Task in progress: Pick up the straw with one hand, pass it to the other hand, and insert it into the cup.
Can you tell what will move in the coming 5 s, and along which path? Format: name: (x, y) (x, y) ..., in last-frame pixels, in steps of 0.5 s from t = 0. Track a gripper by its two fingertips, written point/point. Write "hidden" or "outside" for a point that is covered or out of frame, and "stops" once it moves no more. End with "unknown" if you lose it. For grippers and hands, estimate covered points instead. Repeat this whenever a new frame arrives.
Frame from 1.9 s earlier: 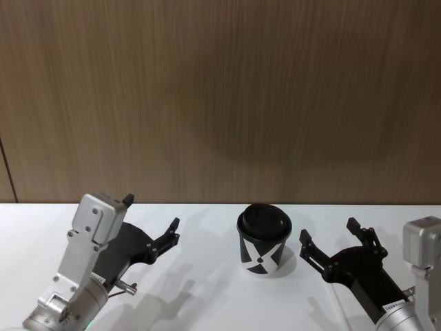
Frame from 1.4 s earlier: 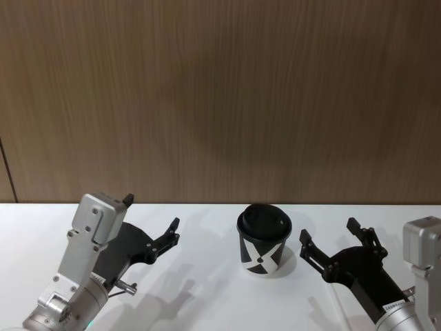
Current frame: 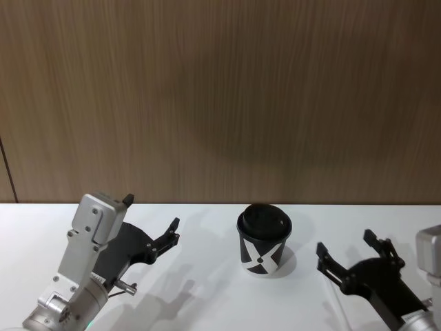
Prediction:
white straw: (338, 303) (338, 303) (338, 303) (338, 303) (338, 303) (338, 303) (338, 303) (338, 303) (337, 303) (331, 303) (320, 302)
robot's right gripper: (321, 247)/(367, 234) (340, 278)/(385, 262) (338, 302)/(381, 284) (334, 321)/(376, 301) (332, 327)/(372, 308) (327, 326)/(368, 311) (322, 330)/(363, 316) outside/(358, 317) outside/(353, 317) (320, 329)/(343, 321) (330, 328)/(335, 326)

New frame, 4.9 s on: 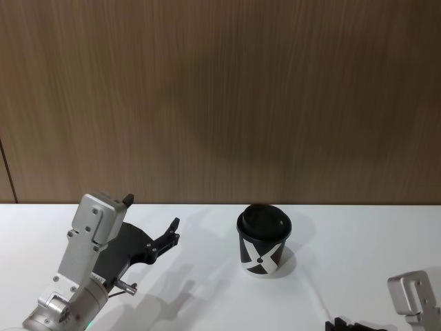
white straw: (321, 302) (321, 299) (349, 279) (381, 243) (380, 213) (360, 197) (327, 190) (293, 189) (277, 188) (274, 187) (272, 187)
robot's left gripper: (131, 196)/(175, 220) (131, 196)/(175, 220) (131, 196)/(175, 220) (131, 196)/(175, 220) (131, 196)/(175, 220) (131, 196)/(175, 220) (131, 196)/(175, 220) (136, 196)/(179, 220) (152, 198)/(193, 221) (172, 192)/(209, 212) (199, 185)/(226, 197)
robot's right gripper: (329, 328)/(336, 325) (334, 326)/(336, 326) (365, 303)/(367, 303) (401, 268)/(403, 267) (403, 237)/(405, 236) (384, 223)/(385, 222) (352, 218)/(353, 216) (321, 218)/(322, 216) (310, 218)/(311, 217) (307, 218)/(308, 217) (306, 218)/(307, 217)

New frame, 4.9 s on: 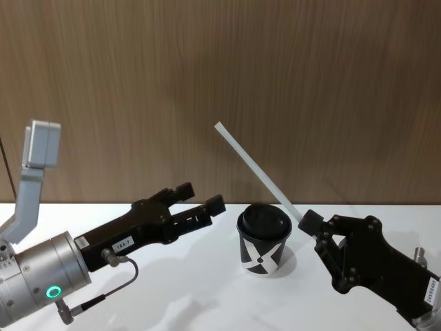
robot's left gripper: (193, 186)/(222, 200) (219, 184)/(240, 192) (236, 180)/(254, 187) (250, 169)/(268, 175) (256, 162)/(276, 166) (262, 159)/(278, 162) (266, 160)/(271, 161) (265, 162)/(267, 162) (264, 161)/(265, 162) (265, 161)/(265, 161) (259, 154)/(260, 155)
robot's right gripper: (306, 218)/(307, 217) (306, 218)/(307, 217) (306, 218)/(307, 217) (306, 218)/(307, 217) (306, 218)/(307, 217) (306, 218)/(307, 217) (306, 218)/(307, 217) (306, 218)/(307, 217) (304, 219)/(307, 215) (294, 227)/(309, 203) (289, 239)/(316, 194)

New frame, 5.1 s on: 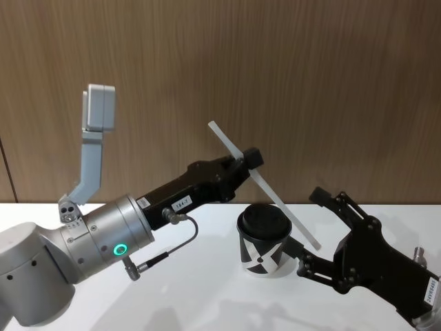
white straw: (265, 185) (251, 168) (251, 160) (257, 166) (263, 171) (268, 175) (272, 177) (272, 180) (274, 183) (274, 185) (275, 188)
robot's left gripper: (257, 152)/(258, 152) (249, 139)/(250, 140) (253, 135)/(254, 136) (263, 142)/(264, 143) (268, 148)/(270, 149) (275, 152)/(277, 154) (277, 154)/(279, 156) (279, 157)/(280, 158) (281, 160)/(282, 162) (282, 163)/(283, 164) (281, 166)/(283, 167)

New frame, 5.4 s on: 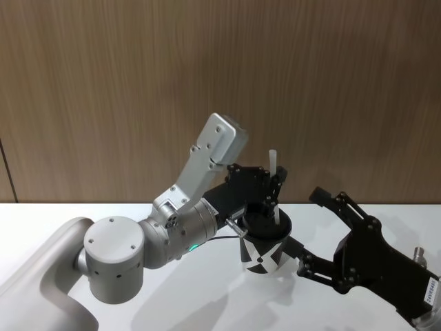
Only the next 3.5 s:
white straw: (275, 190) (276, 201) (277, 212) (278, 221) stops
robot's left gripper: (282, 170)/(283, 171) (278, 166)/(293, 178) (268, 160)/(300, 187) (247, 163)/(285, 194) (237, 155)/(277, 188) (234, 137)/(277, 172) (233, 130)/(277, 166) (233, 128)/(277, 164)
robot's right gripper: (288, 241)/(317, 193) (288, 241)/(317, 193) (288, 236)/(317, 189) (287, 171)/(322, 134) (287, 125)/(327, 101) (285, 125)/(326, 106) (284, 127)/(324, 109) (283, 128)/(323, 110)

